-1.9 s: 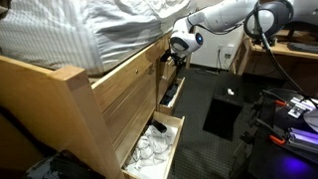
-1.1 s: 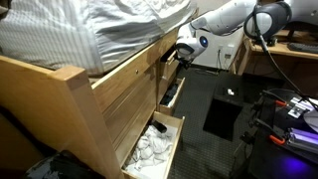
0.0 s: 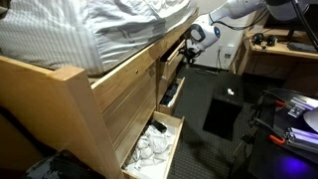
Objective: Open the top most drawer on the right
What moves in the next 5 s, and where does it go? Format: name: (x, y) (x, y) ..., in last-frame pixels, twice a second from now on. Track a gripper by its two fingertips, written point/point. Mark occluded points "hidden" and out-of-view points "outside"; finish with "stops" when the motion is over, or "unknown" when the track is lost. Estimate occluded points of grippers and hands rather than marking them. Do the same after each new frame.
gripper: (178, 57)/(185, 65) (175, 59)/(181, 68) (170, 60)/(176, 69) (169, 61)/(175, 70) (169, 54)/(174, 63) (170, 55)/(175, 64) (170, 55)/(176, 64) (170, 60)/(175, 69) stops

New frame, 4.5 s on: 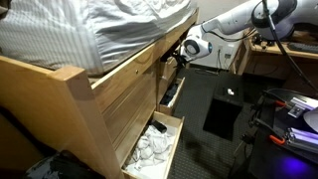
gripper: (170, 59)/(174, 68) (168, 60)/(173, 69) (168, 57)/(172, 66) (170, 58)/(174, 67) (173, 59)/(179, 67) (171, 62)/(177, 70) (175, 64)/(181, 72) (173, 60)/(179, 68) (173, 54)/(179, 62) (170, 59)/(177, 67) (170, 59)/(176, 67)

